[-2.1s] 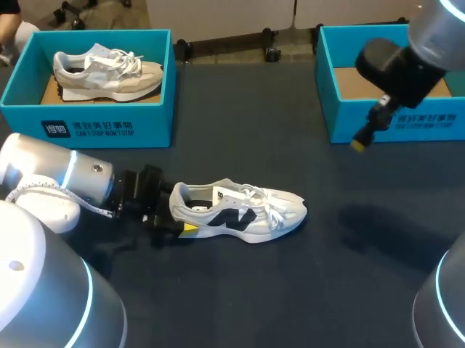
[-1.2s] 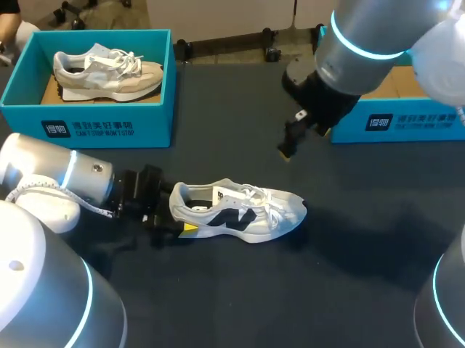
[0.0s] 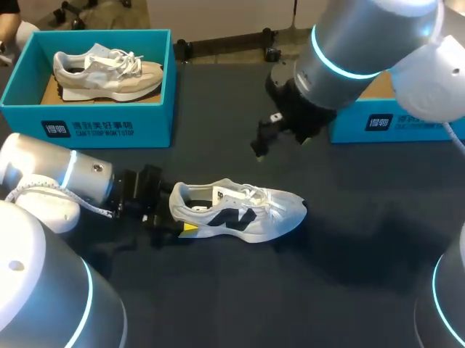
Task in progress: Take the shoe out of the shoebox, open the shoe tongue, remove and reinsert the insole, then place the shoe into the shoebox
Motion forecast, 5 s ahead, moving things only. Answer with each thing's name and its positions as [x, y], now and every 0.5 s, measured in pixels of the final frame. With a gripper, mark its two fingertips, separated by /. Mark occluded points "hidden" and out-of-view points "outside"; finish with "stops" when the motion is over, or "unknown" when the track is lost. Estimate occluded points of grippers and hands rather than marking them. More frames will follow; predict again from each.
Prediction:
robot's right gripper: [259, 156]/[296, 142] [229, 144]/[274, 139] [200, 159]/[244, 155] [191, 176]/[234, 171] [192, 188]/[233, 182] [189, 188]/[230, 185] [203, 193]/[243, 191] [207, 203]/[244, 197] [215, 203]/[250, 194] [223, 199]/[259, 190] [244, 194]/[255, 192]

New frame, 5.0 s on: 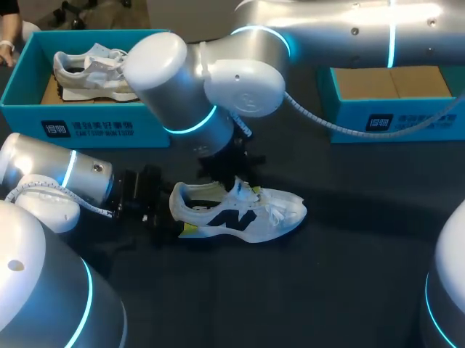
robot's right gripper: [244, 194]/[255, 192] [254, 189]/[255, 189] [262, 193]/[267, 192] [272, 193]/[287, 191] [282, 198]/[303, 196] [280, 203]/[311, 201] [272, 188]/[311, 183] [247, 168]/[287, 163] [213, 179]/[250, 158] [214, 189]/[230, 170] [221, 186]/[221, 186]

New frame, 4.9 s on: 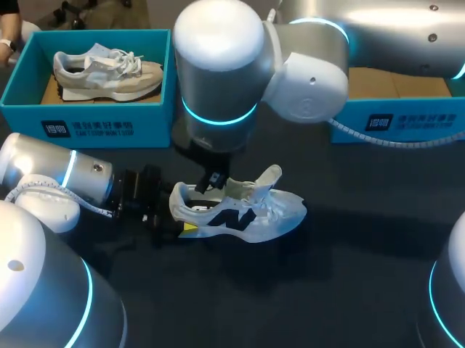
robot's right gripper: [221, 187]/[221, 186] [221, 186]/[221, 186] [211, 189]/[211, 189] [210, 190]/[210, 190] [214, 192]/[214, 192] [217, 197]/[217, 197] [223, 205]/[223, 205] [224, 205]/[224, 205] [218, 211]/[222, 197] [217, 210]/[221, 197] [219, 215]/[221, 203]

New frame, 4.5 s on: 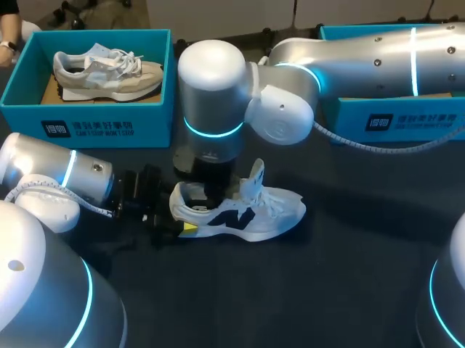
black insole: [235, 214] [235, 214] [235, 214] [235, 214] [235, 212] [236, 208] [235, 203] [225, 200] [219, 198] [215, 196] [217, 191]
robot's right gripper: [217, 210]/[221, 197] [219, 215]/[221, 203] [221, 212]/[223, 206] [223, 212]/[224, 211] [224, 208]/[224, 208] [228, 196]/[228, 196] [232, 189]/[232, 189] [218, 186]/[218, 186] [199, 179]/[199, 179] [200, 177]/[200, 177] [212, 172]/[212, 172]

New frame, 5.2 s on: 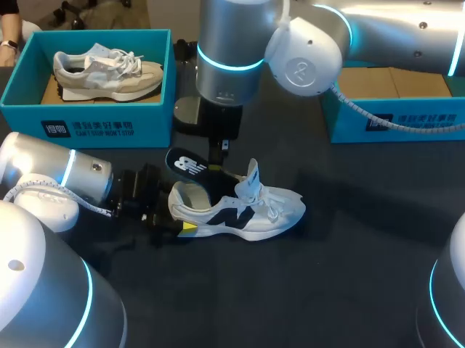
black insole: [219, 189] [214, 190] [210, 191] stops
robot's right gripper: [214, 168]/[214, 168] [205, 172]/[205, 171] [199, 173]/[199, 173] [197, 175]/[198, 162] [203, 177]/[207, 145] [202, 181]/[205, 154] [202, 177]/[203, 169] [206, 168]/[206, 168] [210, 151]/[210, 151] [220, 136]/[220, 136] [218, 148]/[219, 144]

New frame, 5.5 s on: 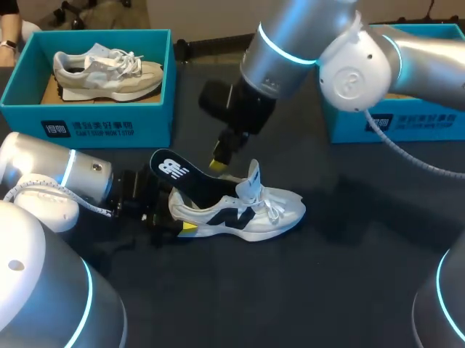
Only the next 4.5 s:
robot's right gripper: [215, 168]/[217, 157] [207, 176]/[208, 167] [205, 177]/[205, 177] [209, 169]/[209, 169] [211, 161]/[211, 161] [219, 161]/[219, 161] [217, 157]/[217, 157] [217, 166]/[217, 166] [207, 165]/[207, 165] [199, 170]/[201, 160]

